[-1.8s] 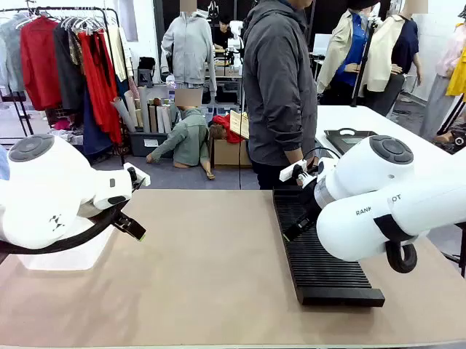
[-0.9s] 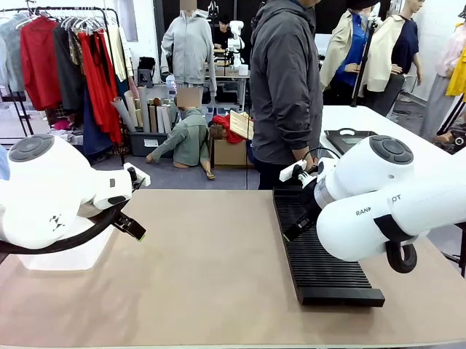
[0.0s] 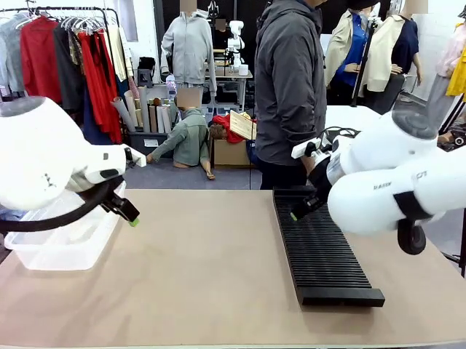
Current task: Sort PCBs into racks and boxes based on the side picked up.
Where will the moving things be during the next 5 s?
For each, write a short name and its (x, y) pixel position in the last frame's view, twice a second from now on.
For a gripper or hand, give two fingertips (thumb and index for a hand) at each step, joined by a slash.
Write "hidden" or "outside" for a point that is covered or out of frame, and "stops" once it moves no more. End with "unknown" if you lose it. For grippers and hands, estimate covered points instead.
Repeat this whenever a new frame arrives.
black tray with handles: (358, 144) hidden hidden hidden (321, 141) (249, 157) (212, 167) (208, 171) (215, 172) stops
green circuit board: hidden hidden hidden hidden (302, 145) (227, 157) (189, 166) (188, 167) (197, 167) (210, 162) (208, 160)
green circuit board: hidden hidden hidden hidden (332, 139) (268, 157) (234, 168) (231, 172) (236, 174) stops
hand on the left: (320, 173)/(319, 181) outside outside outside (288, 144)/(285, 151) (202, 151)/(196, 159) (185, 156)/(162, 165) (198, 162)/(170, 163) (198, 161)/(181, 161) (205, 154)/(198, 154) (204, 150)/(198, 152)
hand on the right: outside (341, 119)/(347, 120) (342, 121)/(349, 122) (344, 123)/(351, 125) (340, 127)/(345, 131) (288, 147)/(293, 154) (258, 160)/(263, 168) (254, 165)/(260, 172) (255, 168)/(265, 175) (258, 166)/(269, 173) (254, 165)/(265, 172)
robot's left gripper: (139, 226)/(115, 212) (130, 197)/(110, 191) (114, 166)/(111, 179) (69, 149)/(76, 174) (42, 140)/(54, 167) stops
robot's right gripper: (319, 203)/(295, 217) (328, 196)/(302, 200) (332, 182)/(316, 168) (352, 180)/(356, 155) (374, 176)/(386, 149) stops

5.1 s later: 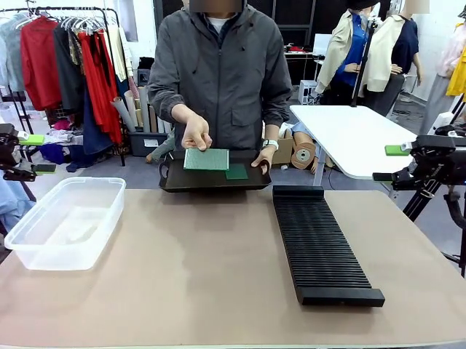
green circuit board: (207, 159) (203, 160) (203, 164) (205, 168) (206, 172) (211, 174) (217, 175) (222, 177) stops
hand on the left: (203, 150)/(197, 151) (200, 151)/(192, 152) (200, 154)/(193, 155) (201, 158)/(194, 159) (202, 162)/(196, 163) (208, 164)/(201, 164) (213, 165)/(206, 165) (218, 167)/(211, 167) (219, 167)/(212, 167) (218, 168)/(211, 167) (215, 168)/(208, 168)
robot's right gripper: (373, 177)/(384, 151) (348, 180)/(357, 154) (314, 181)/(319, 158) (293, 182)/(296, 161) (275, 183)/(278, 162) (260, 181)/(264, 159) (246, 184)/(249, 161) (238, 185)/(241, 162) (234, 184)/(236, 162) (229, 181)/(230, 168) (228, 175)/(228, 174)

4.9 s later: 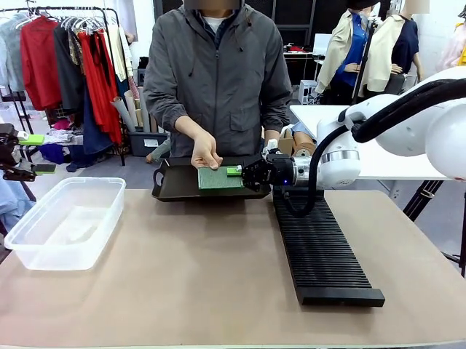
black tray with handles: (211, 179) (210, 180) (210, 180) (208, 179) (206, 177) (203, 175) (202, 174) (199, 173) (196, 173) (198, 172) (202, 172)
green circuit board: (220, 177) (218, 180) (219, 182) (219, 182) (219, 182) (219, 182) (219, 182) (220, 181) (240, 171) (268, 164) (289, 171)
hand on the left: (216, 168)/(208, 167) (213, 170)/(205, 169) (213, 172)/(205, 172) (203, 172)/(195, 173) (190, 172)/(182, 174) (162, 173)/(154, 176) (151, 172)/(143, 175) (148, 171)/(141, 173) (146, 170)/(139, 172) (148, 168)/(141, 171) (153, 166)/(146, 168)
hand on the right: (253, 172)/(264, 178) (252, 173)/(263, 179) (251, 173)/(262, 179) (250, 171)/(261, 177) (248, 169)/(259, 175) (245, 166)/(256, 173) (244, 164)/(255, 171) (242, 165)/(254, 171) (241, 165)/(252, 171) (242, 165)/(253, 171) (246, 166)/(256, 172)
robot's right gripper: (228, 176)/(229, 173) (226, 177)/(226, 177) (227, 179)/(227, 179) (227, 179)/(227, 178) (227, 179)/(227, 179) (227, 179)/(227, 179) (227, 179)/(227, 179) (227, 179)/(227, 178) (245, 169)/(245, 168) (280, 156)/(280, 156) (309, 162)/(309, 162)

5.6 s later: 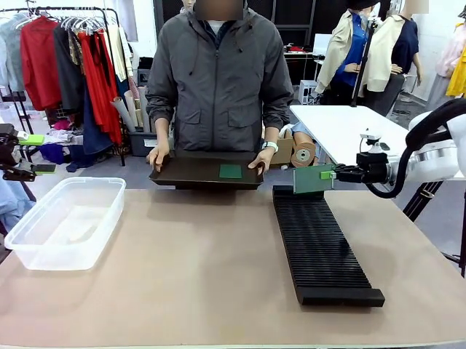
green circuit board: (314, 179) (309, 184) (310, 190) (310, 196) (309, 198) (308, 201) stops
robot's right gripper: (322, 175)/(322, 175) (317, 180)/(318, 180) (318, 187)/(319, 187) (320, 193)/(320, 193) (319, 198)/(319, 198) (318, 199)/(318, 199) stops

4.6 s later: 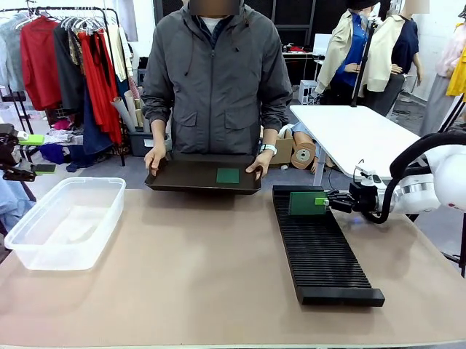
green circuit board: (228, 175) (228, 175) (227, 175) (227, 175) (232, 175) (231, 177) (231, 177) (230, 174) (230, 172) (229, 171) (224, 167)
hand on the right: (248, 171)/(258, 177) (248, 171)/(258, 177) (247, 171)/(257, 177) (249, 169)/(263, 175) (218, 164)/(242, 174) (224, 168)/(248, 176) (227, 169)/(247, 172) (231, 166)/(243, 170) (233, 165)/(242, 168) (232, 161)/(241, 166) (227, 157)/(237, 164)
robot's right gripper: (317, 201)/(317, 202) (316, 202)/(317, 202) (317, 205)/(317, 205) (316, 205)/(316, 205) (316, 205)/(316, 205) (313, 204)/(316, 209) (315, 201)/(320, 211) (316, 201)/(322, 213) (316, 201)/(322, 213) (316, 200)/(323, 212) (318, 182)/(326, 194)

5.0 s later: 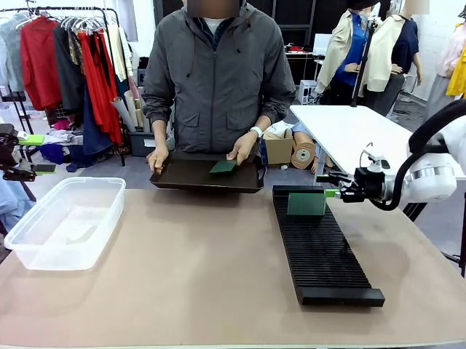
green circuit board: (224, 167) (224, 164) (222, 152) (211, 146) (204, 151) (203, 154) (204, 155) (204, 157) (203, 161) (202, 165) (198, 166)
hand on the left: (158, 167)/(152, 171) (159, 167)/(154, 172) (163, 163)/(157, 168) (159, 163)/(153, 168) (153, 166)/(146, 170) stops
hand on the right: (227, 157)/(237, 164) (228, 154)/(236, 161) (225, 143)/(235, 150) (217, 134)/(226, 142) (208, 137)/(218, 145) (205, 139)/(214, 146) (206, 140)/(216, 147) (206, 142)/(216, 148) (206, 145)/(216, 152) (205, 148)/(215, 155) (202, 149)/(212, 156)
robot's left gripper: (43, 141)/(55, 168) (43, 141)/(55, 168) (43, 141)/(55, 168) (43, 141)/(55, 168) (43, 141)/(55, 168) (43, 141)/(55, 168) (44, 141)/(56, 168) (84, 139)/(94, 164) (120, 143)/(128, 165) (151, 148)/(158, 169) (170, 152)/(175, 173)
robot's right gripper: (318, 182)/(326, 194) (321, 177)/(331, 182) (329, 187)/(339, 172) (337, 187)/(348, 160) (343, 182)/(349, 151) stops

